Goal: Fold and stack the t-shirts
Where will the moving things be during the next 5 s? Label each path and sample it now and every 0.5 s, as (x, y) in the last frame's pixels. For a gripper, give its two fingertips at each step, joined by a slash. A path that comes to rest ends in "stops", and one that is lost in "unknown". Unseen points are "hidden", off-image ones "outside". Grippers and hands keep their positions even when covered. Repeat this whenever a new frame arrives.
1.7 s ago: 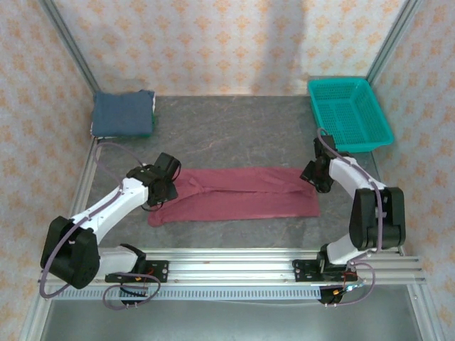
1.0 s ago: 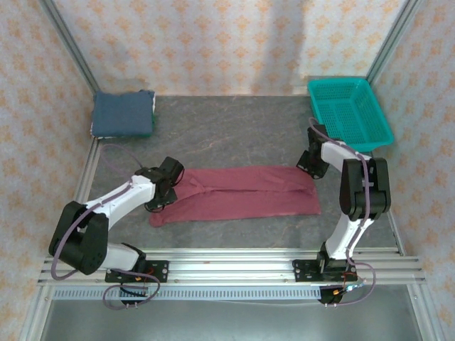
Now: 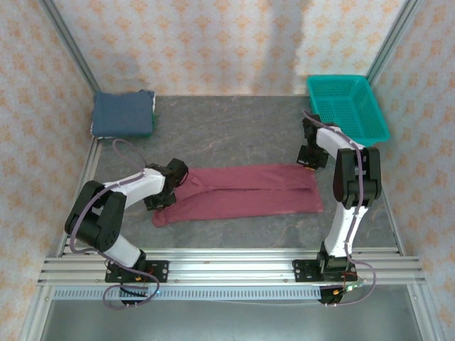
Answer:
robot's left gripper: (152, 204)/(159, 203) (152, 200)/(159, 199) (152, 197)/(160, 197) (173, 164)/(190, 162) (193, 173)/(205, 176) (202, 179)/(203, 179) (206, 197)/(207, 197) (203, 186)/(223, 187) (191, 187)/(193, 187) (195, 208)/(196, 208) (175, 183)/(177, 183)
robot's right gripper: (311, 167)/(311, 167) (311, 165)/(311, 165) (310, 150)/(318, 152) (292, 132)/(314, 141) (280, 152)/(301, 159) (281, 152)/(302, 160) (282, 152)/(304, 160) (281, 156)/(302, 165) (279, 156)/(300, 165) (279, 155)/(300, 164) (294, 170)/(303, 174)

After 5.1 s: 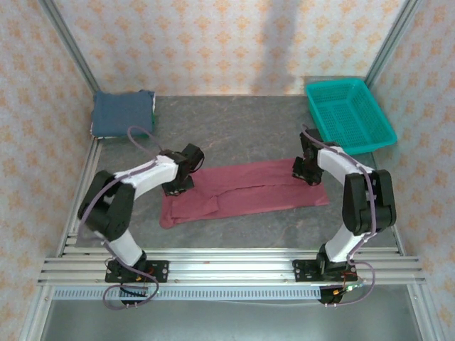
maroon t-shirt: (241, 190) (240, 179) (223, 173) (216, 172) (216, 175) (216, 175) (216, 175) (216, 175) (215, 175) (213, 178) (213, 168)
robot's left gripper: (175, 189)/(176, 188) (181, 158)/(182, 158) (204, 116)/(206, 115) (205, 111)/(210, 107) (173, 82)/(192, 70) (183, 225)/(200, 222) (191, 236)/(204, 233) (192, 237)/(200, 235) (198, 232)/(198, 232) (194, 234)/(194, 234) (194, 212)/(194, 212)
robot's right gripper: (298, 177)/(304, 179) (297, 196)/(302, 198) (240, 210)/(243, 214) (200, 214)/(205, 224) (243, 180)/(254, 193) (245, 216)/(259, 219) (244, 223)/(256, 225) (244, 226)/(256, 228) (249, 229)/(249, 229) (249, 234)/(249, 234) (242, 209)/(242, 209)

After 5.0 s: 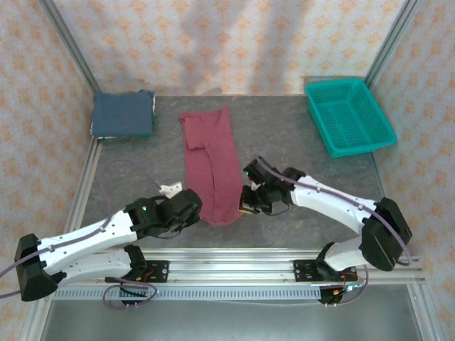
maroon t-shirt: (213, 168) (210, 158) (209, 155) (209, 152) (209, 151) (209, 149) (209, 149) (209, 149) (209, 141) stops
robot's left gripper: (194, 213)/(194, 213) (180, 186)/(180, 186) (179, 168)/(179, 168) (180, 159)/(180, 159) (182, 153)/(182, 153) (177, 139)/(186, 134) (160, 129)/(174, 119) (186, 168)/(186, 168) (190, 144)/(190, 144) (172, 126)/(187, 117) (172, 186)/(186, 176)
robot's right gripper: (242, 209)/(242, 209) (240, 176)/(240, 176) (235, 156)/(235, 156) (236, 150)/(236, 150) (236, 147)/(236, 147) (228, 124)/(238, 131) (241, 124)/(250, 131) (228, 156)/(228, 156) (228, 134)/(229, 135) (231, 127)/(239, 138) (230, 164)/(241, 173)

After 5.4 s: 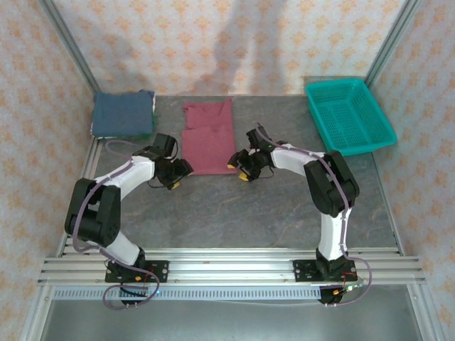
maroon t-shirt: (209, 139) (210, 146) (211, 153) (209, 174) (207, 182) (207, 175) (206, 173) (206, 171) (206, 169) (207, 168) (211, 169)
robot's left gripper: (178, 182)/(190, 173) (184, 176)/(192, 170) (186, 172)/(186, 172) (180, 207)/(180, 207) (172, 209)/(172, 209) (173, 179)/(173, 179) (175, 165)/(175, 165) (175, 155)/(175, 155) (177, 147)/(186, 140) (164, 128)/(178, 119) (186, 164)/(199, 158)
robot's right gripper: (230, 167)/(240, 176) (228, 165)/(235, 172) (233, 171)/(233, 171) (231, 213)/(231, 213) (227, 212)/(227, 212) (230, 178)/(230, 178) (231, 159)/(231, 159) (230, 151)/(230, 151) (231, 136)/(238, 144) (220, 144)/(222, 146) (228, 180)/(229, 180)

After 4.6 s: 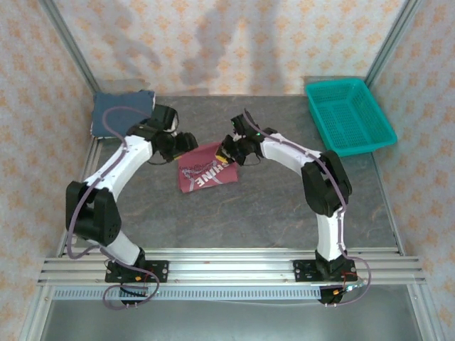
maroon t-shirt: (207, 168) (213, 170) (215, 170) (215, 170) (215, 170) (215, 170) (215, 170) (215, 169) (214, 166) (195, 152) (177, 138)
robot's left gripper: (180, 153)/(194, 146) (185, 174)/(197, 168) (179, 153)/(194, 146) (176, 158)/(191, 154) (177, 162)/(191, 157) (180, 156)/(194, 150) (186, 155)/(198, 150) (195, 152)/(197, 152) (197, 144)/(197, 144) (184, 126)/(184, 126) (165, 99)/(165, 99)
robot's right gripper: (217, 157)/(219, 158) (229, 180)/(231, 182) (228, 157)/(239, 167) (231, 148)/(239, 150) (236, 151)/(242, 154) (229, 144)/(242, 152) (233, 132)/(249, 142) (245, 149)/(262, 158) (245, 150)/(262, 159) (242, 144)/(261, 156) (240, 142)/(259, 154)

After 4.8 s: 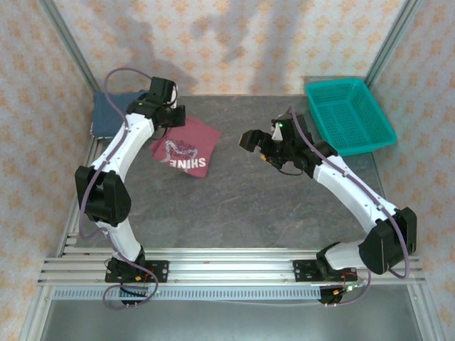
maroon t-shirt: (187, 146) (166, 127) (146, 109) (135, 105) (129, 110) (124, 115) stops
robot's left gripper: (178, 118)/(178, 118) (157, 88)/(157, 88) (142, 77)/(142, 77) (124, 71)/(125, 71) (106, 81)/(107, 81) (99, 94)/(113, 79) (80, 61)/(100, 44) (103, 154)/(129, 140) (110, 177)/(135, 166) (122, 170)/(146, 161) (133, 162)/(158, 157)
robot's right gripper: (242, 143)/(261, 155) (238, 139)/(257, 151) (234, 137)/(253, 149) (230, 137)/(249, 149) (227, 135)/(246, 147) (220, 135)/(239, 147) (235, 136)/(257, 146) (309, 157)/(331, 172) (319, 170)/(341, 182) (313, 160)/(337, 169) (315, 156)/(338, 165)

